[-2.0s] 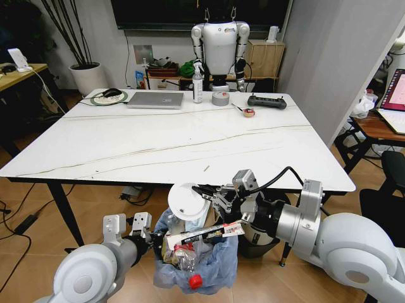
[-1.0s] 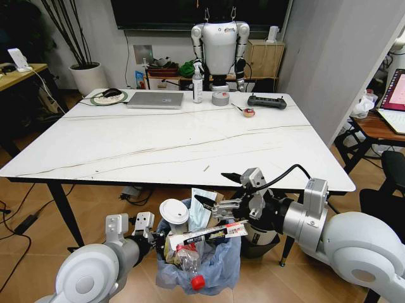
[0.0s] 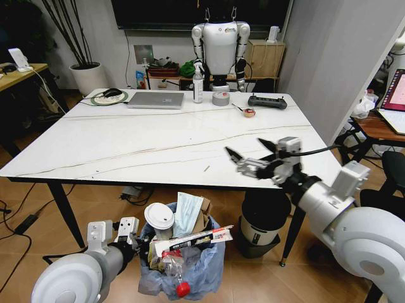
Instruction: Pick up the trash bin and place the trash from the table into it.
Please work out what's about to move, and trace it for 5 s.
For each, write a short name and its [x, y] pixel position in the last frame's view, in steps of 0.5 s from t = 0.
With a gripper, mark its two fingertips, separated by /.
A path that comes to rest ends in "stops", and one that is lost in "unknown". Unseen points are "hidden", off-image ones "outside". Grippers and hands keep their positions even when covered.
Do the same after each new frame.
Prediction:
trash bin with blue liner: [182, 252] [178, 254] [179, 256] [179, 256] [176, 254] [174, 250] [171, 246] [170, 247] [168, 249] [166, 250] [165, 251]
cup with white lid: [161, 222] [157, 225] [157, 228] [156, 229] [153, 227] [150, 224] [148, 221] [147, 223] [145, 225] [144, 226] [144, 228]
robot's left gripper: [151, 236]/[152, 236] [147, 237]/[147, 237] [147, 242]/[147, 242] [147, 243]/[147, 243] [143, 241]/[143, 241] [139, 234]/[140, 234] [140, 234]/[140, 234] [138, 237]/[139, 236] [137, 239]/[137, 239] stops
robot's right gripper: [257, 141]/[230, 149] [294, 166]/[266, 165] [306, 175]/[277, 171] [310, 181]/[281, 177] [319, 184]/[288, 179] [315, 190]/[284, 185] [316, 193]/[284, 188] [315, 194]/[284, 190] [316, 195]/[284, 190] stops

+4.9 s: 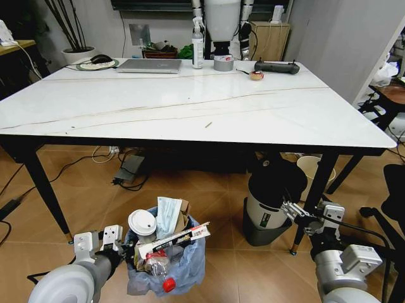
trash bin with blue liner: [165, 251] [163, 251] [161, 252] [160, 254] [159, 255] [155, 257] [148, 259] [144, 262] [140, 264] [136, 266] [135, 268]
cup with white lid: [144, 228] [142, 228] [141, 229] [139, 231] [138, 232] [135, 234] [129, 237] [126, 241] [122, 243] [119, 245] [117, 247]
robot's left gripper: [135, 241]/[135, 241] [134, 242]/[134, 241] [132, 242]/[132, 242] [130, 244]/[130, 244] [129, 245]/[129, 244] [128, 246]/[128, 246] [116, 250]/[116, 250] [115, 254]/[115, 254] [111, 256]/[111, 256] [110, 257]/[111, 257] [108, 259]/[109, 259]

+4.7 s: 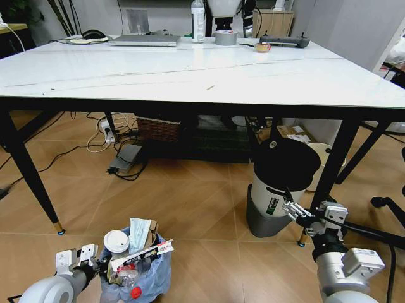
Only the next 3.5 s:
robot's left gripper: [109, 258]/[109, 258] [105, 260]/[110, 258] [95, 259]/[114, 255] [92, 254]/[117, 249] [96, 254]/[123, 251] [97, 215]/[126, 216] [95, 188]/[128, 193] [94, 186]/[128, 193]
robot's right gripper: [322, 194]/[288, 189] [322, 194]/[288, 189] [321, 194]/[288, 189] [320, 193]/[287, 189] [320, 192]/[287, 187] [318, 193]/[287, 185] [312, 196]/[280, 189] [319, 195]/[286, 189]

